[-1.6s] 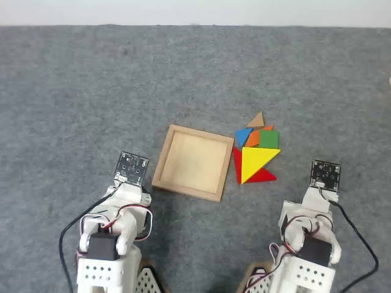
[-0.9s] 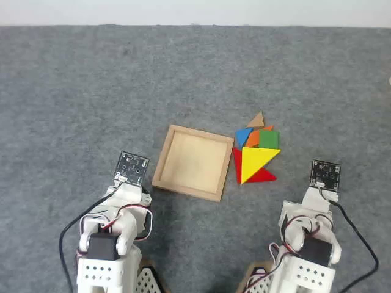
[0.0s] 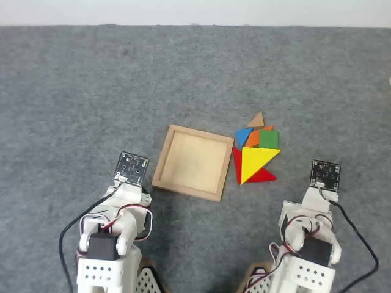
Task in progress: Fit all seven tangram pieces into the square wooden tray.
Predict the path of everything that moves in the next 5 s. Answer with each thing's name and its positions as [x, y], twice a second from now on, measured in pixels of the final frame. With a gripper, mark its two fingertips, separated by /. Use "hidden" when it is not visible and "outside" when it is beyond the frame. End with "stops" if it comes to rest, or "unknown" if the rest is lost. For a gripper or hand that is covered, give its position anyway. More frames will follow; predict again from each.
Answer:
right gripper: [307, 203]/[312, 204] [307, 203]/[312, 204] [307, 203]/[312, 204] [307, 203]/[312, 204] [299, 194]/[304, 194] [289, 180]/[296, 180] [277, 157]/[288, 158] [250, 153]/[271, 156] [248, 151]/[271, 158] stops

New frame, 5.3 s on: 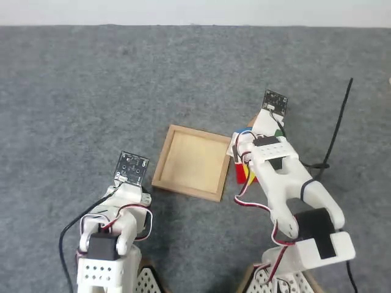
large yellow triangle: [257, 159] [257, 160] [244, 157] hidden hidden hidden hidden [197, 148] stops
right gripper: [248, 150]/[268, 156] [248, 151]/[267, 155] [236, 150]/[254, 152] [218, 153]/[233, 147] [204, 157]/[212, 143] [199, 158]/[203, 140] [200, 158]/[204, 137] [231, 134]/[246, 119] [255, 164]/[272, 153] [243, 183]/[258, 165] [243, 182]/[258, 163]

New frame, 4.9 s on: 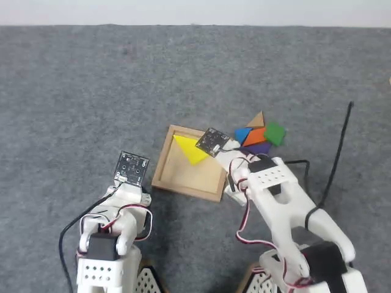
green square: [275, 134] [275, 134] [277, 131] [278, 128] stops
medium purple triangle: [257, 151] [257, 151] [259, 149] [261, 147] [262, 146] hidden hidden hidden [265, 142] stops
right gripper: [243, 183]/[258, 164] [240, 178]/[256, 161] [250, 173]/[267, 161] [261, 168]/[277, 161] [262, 165]/[280, 159] [245, 167]/[263, 156] [241, 167]/[258, 156] [238, 171]/[254, 158] [235, 176]/[250, 160] [234, 173]/[249, 157] [233, 170]/[250, 156]

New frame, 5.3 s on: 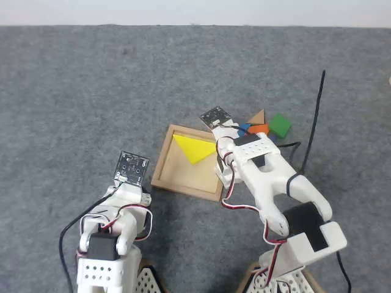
large red triangle: hidden hidden [246, 160] [257, 153] [254, 155] hidden hidden hidden hidden hidden hidden
orange parallelogram: [257, 131] [257, 131] [260, 131] hidden [269, 133] hidden hidden hidden hidden hidden [269, 133]
small blue triangle: [242, 131] [244, 129] [248, 126] [251, 121] hidden [251, 121] stops
small tan triangle: [258, 119] [258, 118] [260, 116] hidden [259, 109] hidden [259, 109] stops
medium purple triangle: [265, 142] [265, 142] hidden hidden hidden hidden [286, 150] stops
right gripper: [233, 170]/[251, 157] [233, 166]/[251, 155] [237, 163]/[253, 155] [262, 157]/[275, 153] [249, 161]/[265, 153] [244, 156]/[266, 156] [236, 152]/[258, 159] [238, 148]/[259, 157] [238, 150]/[258, 158] [238, 151]/[254, 155] [233, 144]/[245, 143]

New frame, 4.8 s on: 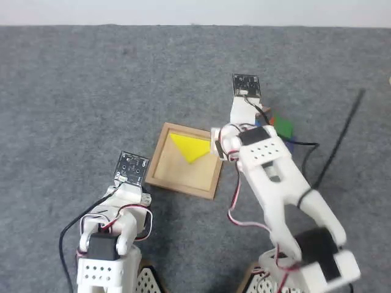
square wooden tray: [186, 161] [186, 161] [195, 168] [205, 178] [202, 177] [194, 178] [194, 178] [194, 178] [192, 176] [191, 174] [191, 173]
large yellow triangle: [193, 146] [192, 149] [198, 158] [211, 170] [205, 169] [195, 168] [195, 168] [195, 168] [194, 158] [192, 154] [191, 154]
large red triangle: hidden [254, 159] [263, 173] hidden [268, 179] stops
right gripper: [236, 146]/[250, 145] [228, 141]/[237, 140] [233, 157]/[239, 156] [254, 177]/[260, 176] [245, 161]/[252, 160] [233, 150]/[239, 148] [213, 173]/[218, 170] [208, 177]/[213, 173] [209, 165]/[214, 162] [219, 165]/[224, 162] [248, 171]/[257, 171]

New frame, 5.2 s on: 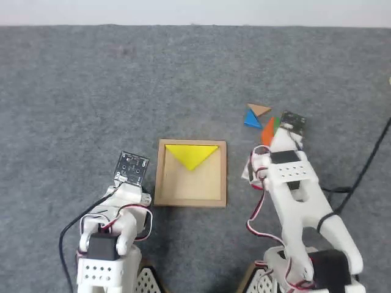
right gripper: [265, 173]/[275, 176] [259, 179]/[276, 182] [259, 180]/[279, 182] [259, 180]/[281, 181] [257, 179]/[280, 181] [256, 173]/[279, 177] [256, 172]/[278, 176] [255, 171]/[277, 174] stops

